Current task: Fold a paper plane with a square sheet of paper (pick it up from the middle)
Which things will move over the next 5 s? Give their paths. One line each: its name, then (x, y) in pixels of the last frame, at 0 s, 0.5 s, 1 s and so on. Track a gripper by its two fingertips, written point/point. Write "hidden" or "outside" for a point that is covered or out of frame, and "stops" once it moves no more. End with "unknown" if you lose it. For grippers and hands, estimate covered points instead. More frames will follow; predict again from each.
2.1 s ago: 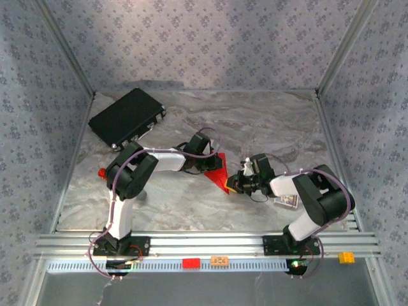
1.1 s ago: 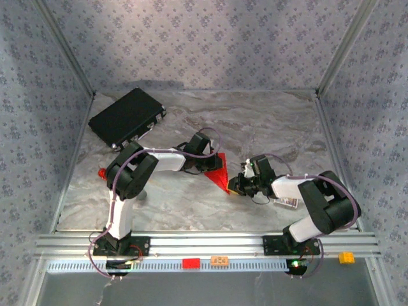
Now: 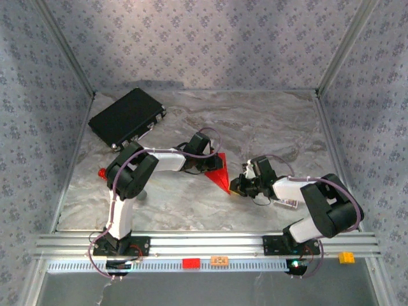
robot's right gripper: (229, 189)/(230, 189) (228, 182)/(229, 182) (218, 184)/(219, 184) (222, 183)/(223, 184) (224, 185)/(224, 185) (228, 190)/(228, 190) (233, 195)/(233, 195) (229, 182)/(229, 182) (218, 178)/(218, 178) (222, 179)/(222, 180) (222, 182)/(223, 182)

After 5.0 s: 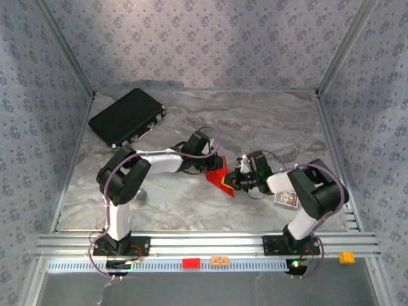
robot's left gripper: (221, 167)/(223, 167) (221, 173)/(222, 173) (214, 165)/(215, 165) (205, 157)/(206, 156) (203, 152)/(205, 151) (219, 165)/(221, 165) stops
robot's right gripper: (222, 182)/(223, 182) (223, 183)/(223, 183) (223, 183)/(223, 183) (223, 183)/(223, 184) (223, 185)/(223, 185) (224, 185)/(224, 185) (222, 181)/(223, 182) (220, 181)/(220, 181) (225, 186)/(225, 186) (229, 189)/(229, 189) (234, 196)/(234, 196)

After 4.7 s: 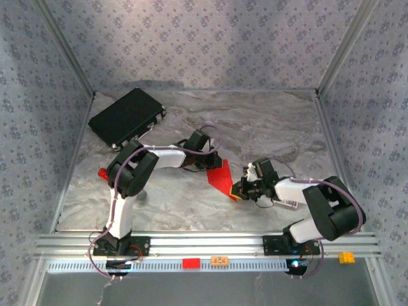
robot's right gripper: (231, 193)/(231, 193) (233, 194)/(234, 195) (234, 200)/(234, 200) (231, 190)/(232, 190) (236, 201)/(236, 201) (229, 184)/(229, 184) (221, 182)/(221, 183) (225, 188)/(225, 188) (232, 196)/(232, 196) (227, 187)/(228, 187) (229, 190)/(229, 190)

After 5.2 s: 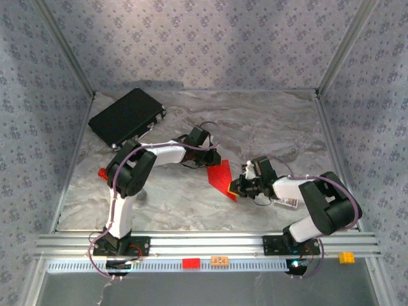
robot's left gripper: (218, 164)/(220, 164) (226, 178)/(226, 178) (223, 176)/(223, 176) (214, 162)/(214, 162) (208, 156)/(210, 156) (228, 171)/(229, 170) (226, 176)/(227, 176) stops
robot's right gripper: (229, 190)/(229, 190) (229, 190)/(229, 190) (229, 190)/(229, 190) (229, 190)/(230, 190) (229, 190)/(230, 190) (230, 190)/(230, 190) (232, 191)/(233, 191) (234, 199)/(234, 199) (239, 204)/(240, 204) (238, 200)/(241, 203) (236, 199)/(240, 203)

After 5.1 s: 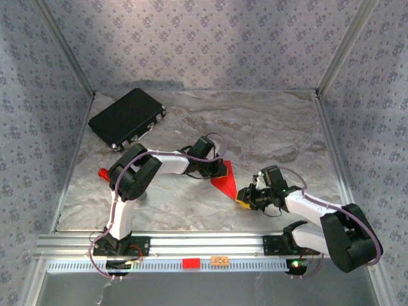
red folded paper: (223, 178) (223, 178) (223, 178) (224, 177) (227, 174) (228, 167) (235, 157) (234, 156) (233, 155) (220, 165) (216, 171)
robot's left gripper: (226, 175)/(226, 175) (225, 175)/(226, 175) (225, 174)/(226, 174) (220, 167)/(224, 166) (207, 167)/(212, 167) (192, 161)/(198, 161) (175, 160)/(184, 159) (160, 159)/(175, 157) (146, 162)/(163, 157) (143, 164)/(161, 159) (154, 166)/(167, 162)
robot's right gripper: (236, 199)/(239, 202) (233, 194)/(236, 197) (233, 194)/(235, 195) (235, 194)/(236, 195) (238, 191)/(238, 191) (237, 185)/(237, 185) (240, 178)/(241, 178) (243, 174)/(243, 174) (243, 173)/(244, 173) (218, 189)/(223, 186) (218, 182)/(222, 181)

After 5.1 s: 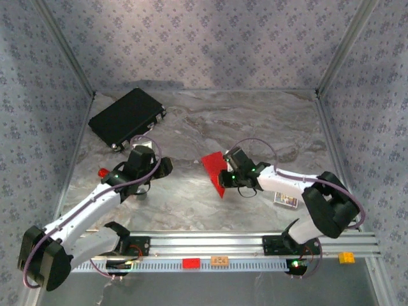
red folded paper: (216, 171) (220, 173) (223, 175) (226, 177) stops
robot's left gripper: (156, 167)/(169, 163) (160, 167)/(172, 163) (161, 167)/(176, 161) (180, 167)/(184, 165) (212, 166)/(213, 166) (220, 167)/(220, 166) (222, 167)/(222, 167) (220, 168)/(221, 168) stops
robot's right gripper: (220, 181)/(222, 181) (216, 180)/(216, 180) (220, 184)/(220, 184) (233, 173)/(234, 174) (241, 179)/(243, 180) (244, 175)/(246, 177) (244, 170)/(246, 172) (241, 172)/(243, 175) (236, 177)/(240, 181) (236, 170)/(241, 174) (236, 169)/(241, 173)

